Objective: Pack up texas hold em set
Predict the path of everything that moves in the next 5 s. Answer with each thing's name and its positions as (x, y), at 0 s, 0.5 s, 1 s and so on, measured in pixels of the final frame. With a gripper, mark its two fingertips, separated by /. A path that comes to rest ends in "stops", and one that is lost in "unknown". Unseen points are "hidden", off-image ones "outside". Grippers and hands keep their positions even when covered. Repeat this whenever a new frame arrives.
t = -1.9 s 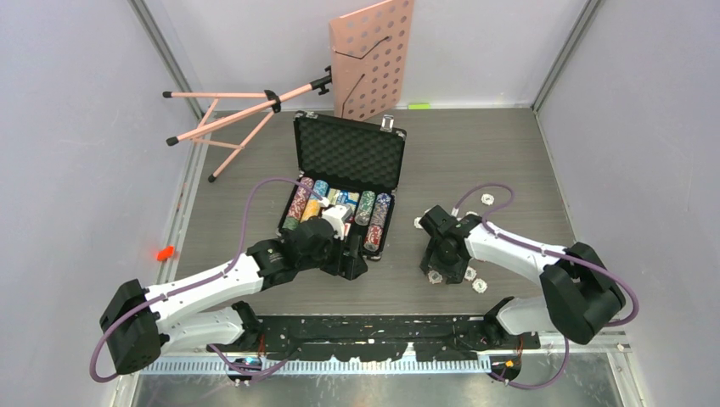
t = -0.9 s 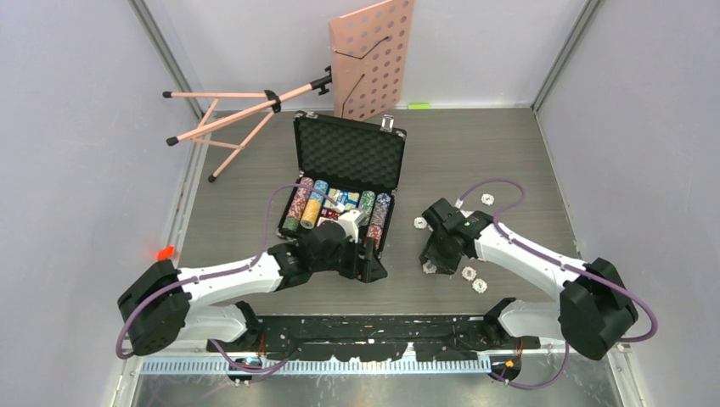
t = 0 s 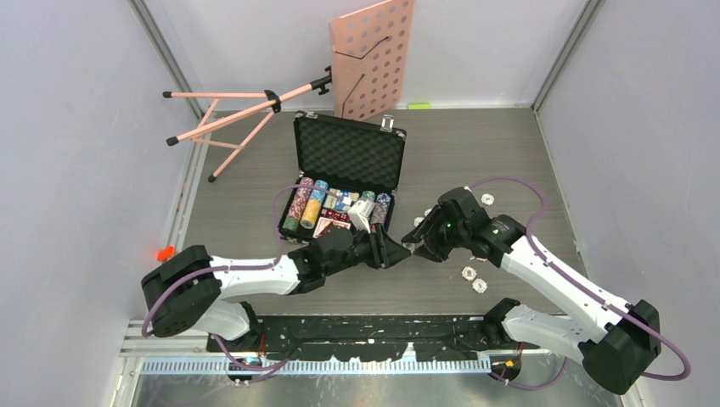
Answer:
left gripper: (404, 259)/(411, 251) (398, 255)/(399, 250) (372, 258)/(375, 252) (369, 256)/(372, 250) (373, 254)/(375, 248) (371, 255)/(375, 248) (352, 265)/(374, 250) (348, 259)/(363, 238) (344, 257)/(356, 234) (339, 260)/(349, 235) (336, 262)/(345, 236)
right gripper: (405, 239)/(416, 252) (402, 237)/(424, 260) (420, 236)/(445, 254) (433, 240)/(459, 256) (438, 242)/(464, 259) (438, 241)/(464, 258) (439, 236)/(464, 251) (441, 234)/(467, 249) (442, 231)/(466, 244) (446, 232)/(465, 242) (447, 229)/(466, 238)

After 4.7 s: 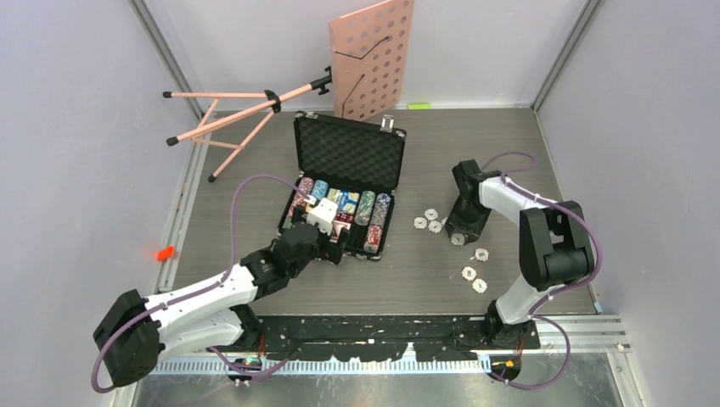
white poker chip: (458, 238) (454, 232) (451, 226) (449, 223) (449, 223) (448, 223) (444, 223) (441, 224) stops
right gripper: (449, 233)/(467, 241) (445, 226)/(464, 235) (441, 219)/(462, 229) (439, 215)/(460, 226) (439, 216)/(459, 226) (440, 217)/(457, 226) (436, 219)/(453, 227) (433, 220)/(450, 227) stops

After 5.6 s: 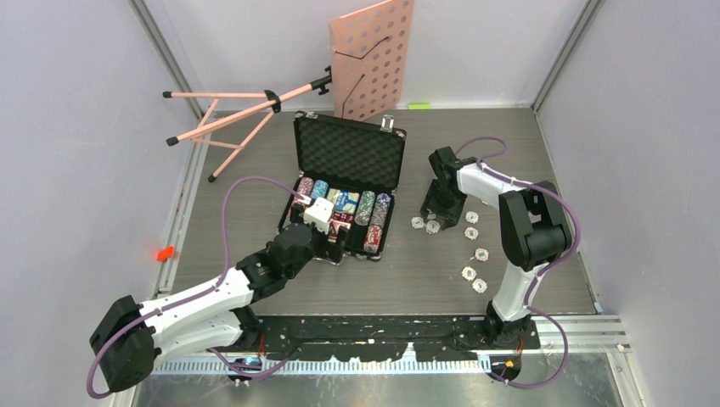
white poker chip: (432, 226) (433, 227) (434, 229) (436, 229) (435, 232) (437, 238) (431, 231) (429, 223) (429, 224) (409, 226) (384, 228)
white poker chip: (432, 227) (433, 228) (434, 229) (436, 229) (435, 232) (437, 239) (431, 232) (429, 223) (429, 224) (409, 226) (384, 228)
left gripper: (336, 261)/(344, 235) (336, 261)/(344, 235) (336, 261)/(344, 235) (336, 261)/(344, 235) (336, 261)/(344, 235) (339, 260)/(347, 234) (373, 264)/(388, 244) (414, 243)/(422, 232) (425, 232)/(428, 225) (405, 233)/(407, 226) (378, 234)/(380, 227)
right gripper: (423, 216)/(443, 227) (424, 219)/(444, 228) (425, 221)/(445, 230) (428, 224)/(446, 232) (428, 227)/(444, 234) (429, 233)/(446, 240) (425, 225)/(440, 234) (421, 218)/(435, 230) (421, 218)/(434, 231) (429, 214)/(446, 230) (438, 208)/(461, 227)

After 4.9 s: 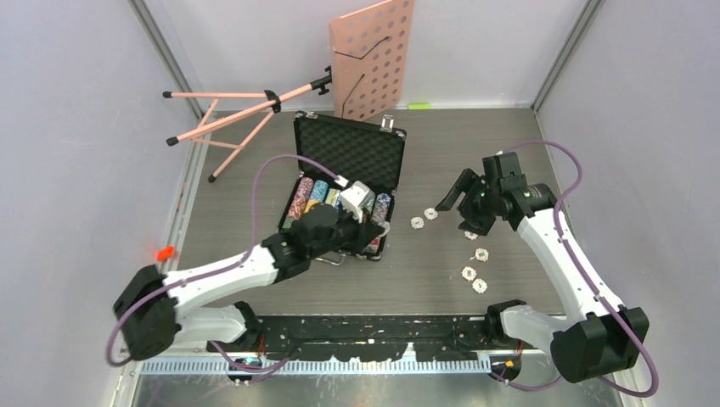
white poker chip: (384, 228) hidden hidden hidden hidden hidden hidden (359, 229) (359, 229) (359, 229) hidden
left gripper: (380, 234)/(382, 227) (355, 236)/(358, 230) (358, 234)/(361, 229) (361, 233)/(363, 227) (361, 233)/(363, 227) (361, 232)/(363, 227) (359, 229)/(363, 223) (358, 226)/(362, 220) (356, 226)/(361, 220) (352, 230)/(357, 223) (358, 236)/(363, 230)

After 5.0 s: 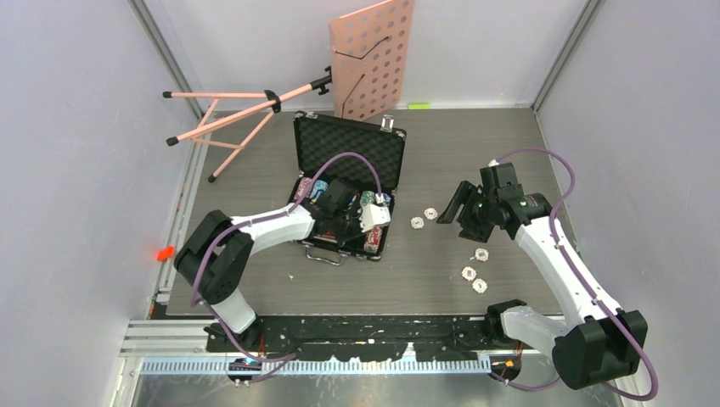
white poker chip: (431, 214) (431, 214) (431, 214) (431, 214) (431, 214) (431, 214) (431, 214) (441, 217) (443, 218) (449, 221) (451, 221)
left gripper: (359, 236)/(363, 230) (359, 236)/(363, 230) (356, 234)/(361, 228) (348, 234)/(354, 223) (337, 243)/(342, 218) (330, 250)/(333, 215) stops
right gripper: (439, 221)/(461, 235) (438, 220)/(460, 235) (442, 220)/(470, 235) (442, 217)/(474, 233) (428, 211)/(459, 225) (419, 207)/(446, 218) (421, 208)/(441, 214) (423, 211)/(452, 219) (431, 213)/(453, 220) (434, 213)/(455, 220) (437, 214)/(457, 221)

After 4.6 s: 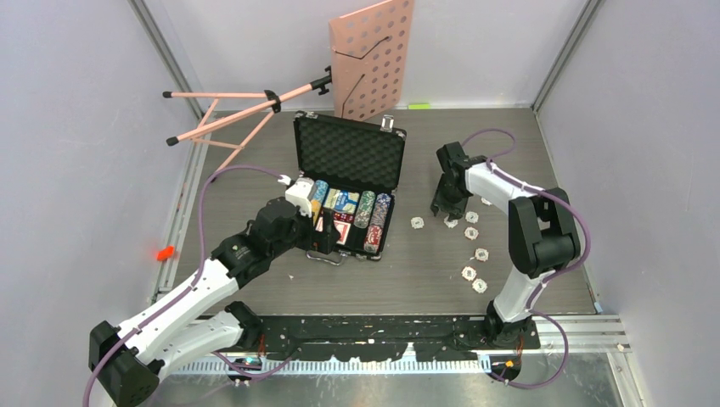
white poker chip: (451, 221) (451, 221) (451, 221) (443, 222) (422, 222) (417, 221) (418, 223) (419, 224) (417, 223) (411, 224) (407, 225)
left gripper: (328, 251)/(332, 216) (329, 251)/(332, 216) (330, 252)/(333, 216) (330, 252)/(333, 216) (330, 252)/(333, 216) (330, 252)/(333, 216) (330, 252)/(333, 216) (330, 252)/(333, 216) (354, 261)/(365, 241) (376, 252)/(391, 238) (388, 243)/(403, 229)
right gripper: (434, 212)/(456, 219) (438, 214)/(458, 222) (442, 216)/(460, 225) (436, 216)/(452, 225) (416, 216)/(431, 224) (410, 216)/(427, 223) (408, 217)/(429, 224) (408, 218)/(429, 225) (409, 217)/(426, 226) (405, 218)/(420, 229) (402, 218)/(415, 232)

